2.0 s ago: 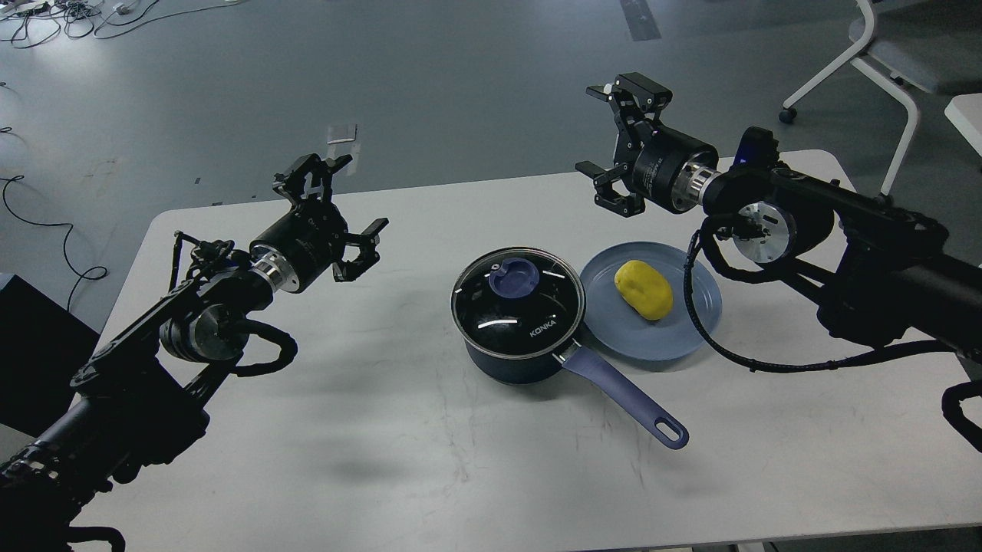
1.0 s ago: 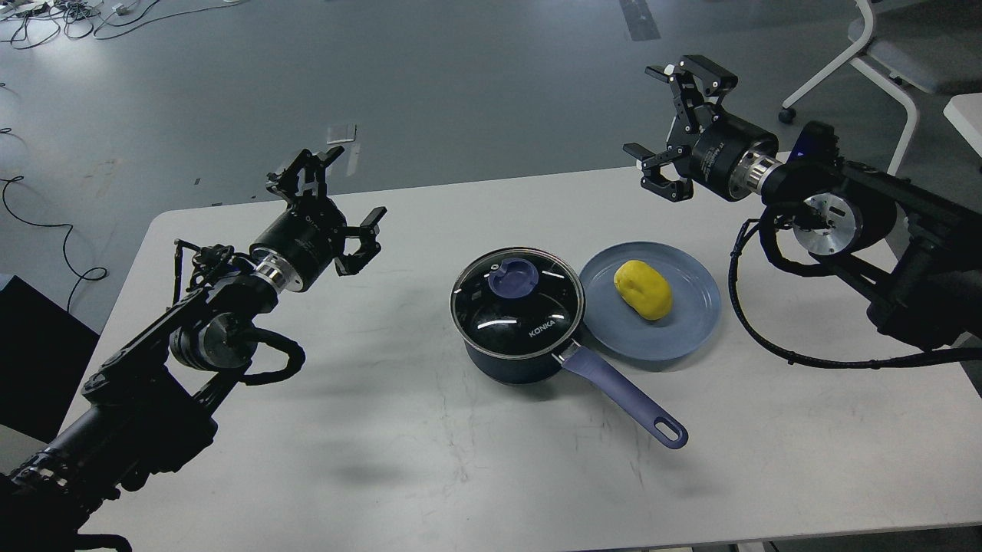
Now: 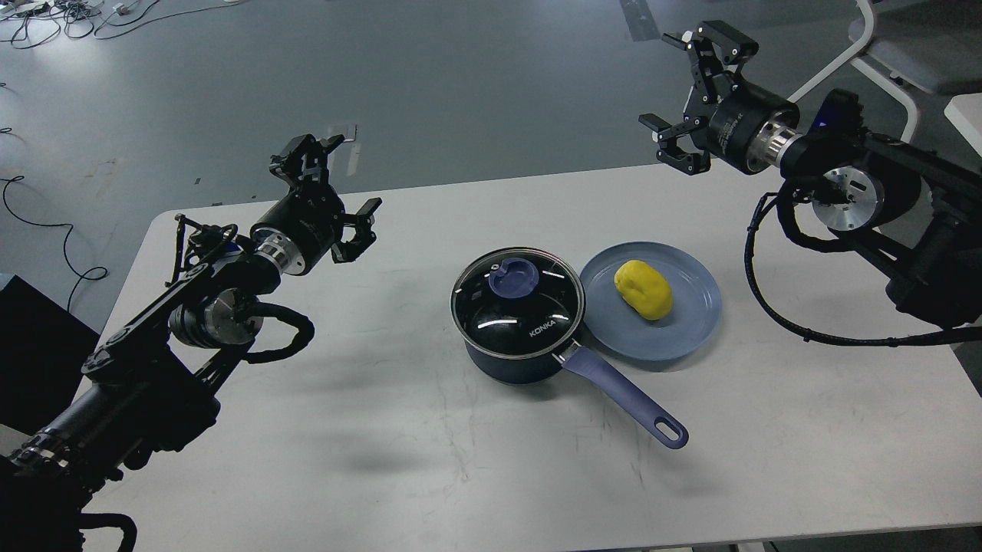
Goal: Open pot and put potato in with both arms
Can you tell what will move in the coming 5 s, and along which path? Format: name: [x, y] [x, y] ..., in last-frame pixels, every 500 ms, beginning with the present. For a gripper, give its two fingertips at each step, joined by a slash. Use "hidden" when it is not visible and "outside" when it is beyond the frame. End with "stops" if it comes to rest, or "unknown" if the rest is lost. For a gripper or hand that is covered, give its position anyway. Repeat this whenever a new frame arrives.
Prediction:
robot's left gripper: [340, 136]/[376, 193] [324, 105]/[369, 162] [322, 107]/[366, 164] [369, 75]/[342, 103] [503, 188]/[454, 138] [574, 284]/[535, 226] [571, 301]/[531, 249] [567, 312]/[528, 262] [565, 312]/[526, 263] [566, 298]/[524, 252] [564, 307]/[523, 261]
robot's right gripper: [662, 36]/[639, 112] [666, 43]/[642, 118] [674, 38]/[650, 113] [725, 56]/[694, 126] [747, 82]/[715, 148] [737, 84]/[708, 151] [737, 90]/[710, 156] [738, 92]/[711, 157] [743, 94]/[716, 160] [741, 99]/[715, 164] [742, 105]/[717, 169]

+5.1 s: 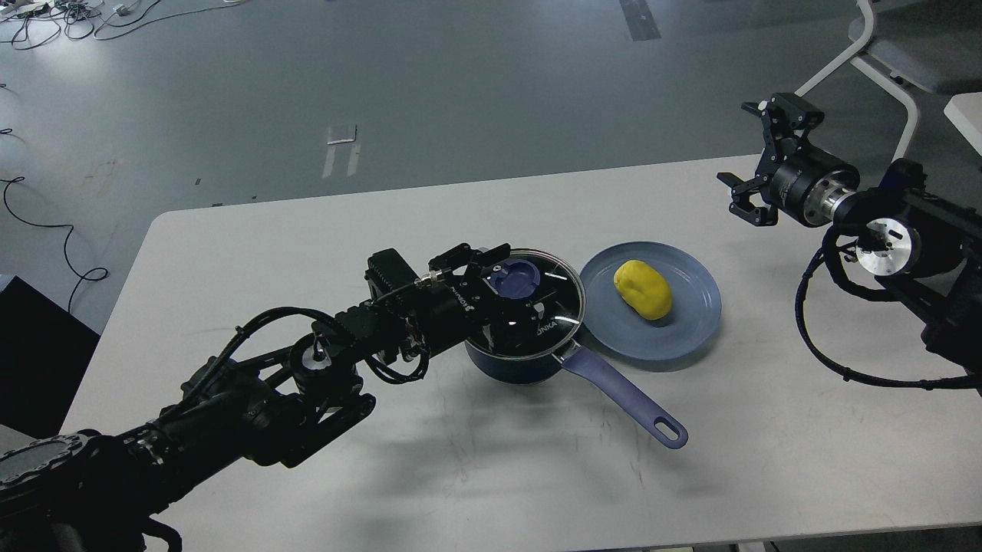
glass lid with blue knob: [517, 301] [526, 307] [529, 294] [488, 249] [385, 233] [343, 307] [340, 337] [348, 334] stops
robot's left gripper: [560, 300]/[519, 258] [563, 296]/[541, 272] [560, 295]/[544, 277] [543, 202]/[526, 189] [398, 206]/[382, 197] [358, 277]/[341, 270] [361, 315]/[338, 307] [368, 313]/[323, 303] [301, 163]/[268, 187] [247, 67]/[269, 127] [318, 47]/[349, 117]
robot's right gripper: [743, 106]/[718, 170] [744, 107]/[719, 171] [744, 106]/[719, 170] [743, 100]/[718, 165] [733, 103]/[709, 167] [722, 110]/[701, 174] [721, 112]/[701, 176] [723, 111]/[704, 175] [634, 120]/[659, 162] [622, 242]/[662, 235] [642, 272]/[675, 259]

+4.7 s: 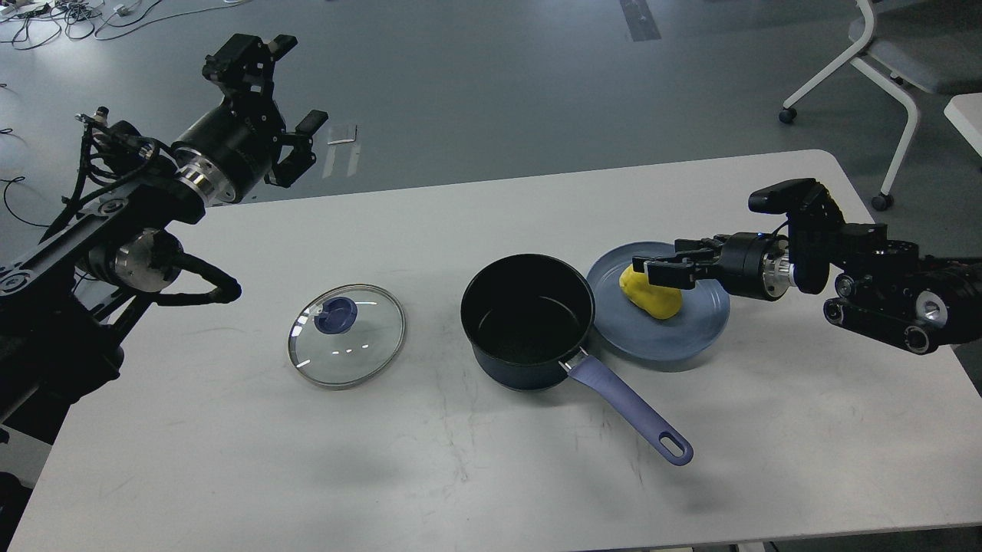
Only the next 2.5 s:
yellow potato: [651, 290] [651, 286] [652, 282] [582, 264] [520, 304] [507, 338]
robot's left gripper: [288, 37]/[318, 105] [319, 66]/[349, 134] [312, 79]/[341, 145] stops
robot's right gripper: [633, 266]/[671, 253] [638, 284]/[667, 271] [639, 296]/[649, 290] [552, 224]/[561, 217] [517, 312]/[551, 280] [503, 103]/[537, 127]

